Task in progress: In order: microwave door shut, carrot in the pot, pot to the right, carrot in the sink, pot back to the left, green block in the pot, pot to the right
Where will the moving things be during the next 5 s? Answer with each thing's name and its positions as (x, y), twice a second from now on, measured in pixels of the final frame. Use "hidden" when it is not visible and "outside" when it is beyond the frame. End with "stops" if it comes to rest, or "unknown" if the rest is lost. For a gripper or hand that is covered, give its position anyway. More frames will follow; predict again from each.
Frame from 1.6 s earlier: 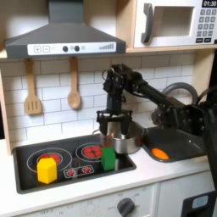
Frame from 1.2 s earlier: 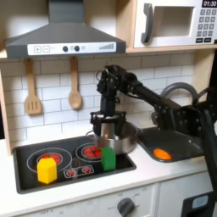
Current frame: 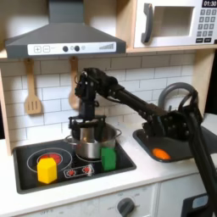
silver pot: (94, 140) (88, 142) (81, 145) (75, 147) stops
gripper: (86, 137) (79, 141) (71, 144) (66, 146) (67, 141) (70, 134) (65, 137) (60, 145) (54, 153) (49, 158) (48, 160)

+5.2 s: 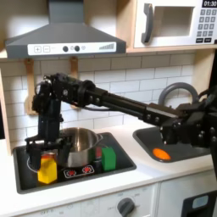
yellow block: (47, 171) (47, 171) (47, 171) (47, 171) (47, 170) (47, 170) (49, 168) (51, 166) (48, 165) stops
gripper: (49, 162) (53, 162) (51, 168) (49, 170) (48, 173) (48, 173) (48, 172) (53, 168) (53, 159) (55, 148) (72, 136)

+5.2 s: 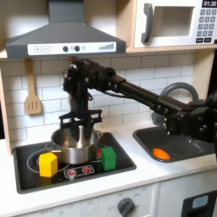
green block: (108, 159) (108, 159) (108, 159) (108, 159) (108, 159) (108, 159) (108, 159) (108, 159) (108, 159) (112, 156) (116, 153)
gripper: (82, 135) (106, 132) (117, 141) (113, 145) (112, 150) (109, 155) (109, 160) (111, 164) (109, 163) (108, 163) (114, 156)

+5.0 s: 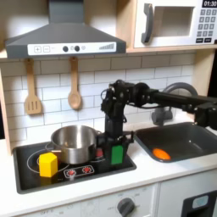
green block: (116, 153) (112, 134) (102, 123) (88, 126) (81, 127) (67, 143) stops
gripper: (114, 156) (112, 132) (99, 126) (84, 128) (78, 129) (78, 132) (82, 131) (83, 130) (92, 130) (104, 128) (119, 113)

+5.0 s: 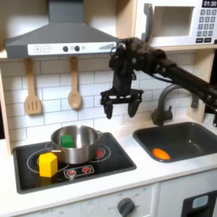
gripper: (119, 113) (132, 100) (134, 91) (137, 79) (139, 68) (141, 60) (142, 52) (146, 47) (148, 44) (148, 39) (149, 37)

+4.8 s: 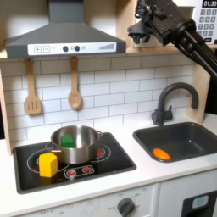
gripper: (149, 38) (148, 35) (148, 32) (148, 32) (149, 33) (151, 38) (152, 40) (152, 54) (136, 86) (117, 110) (101, 118)

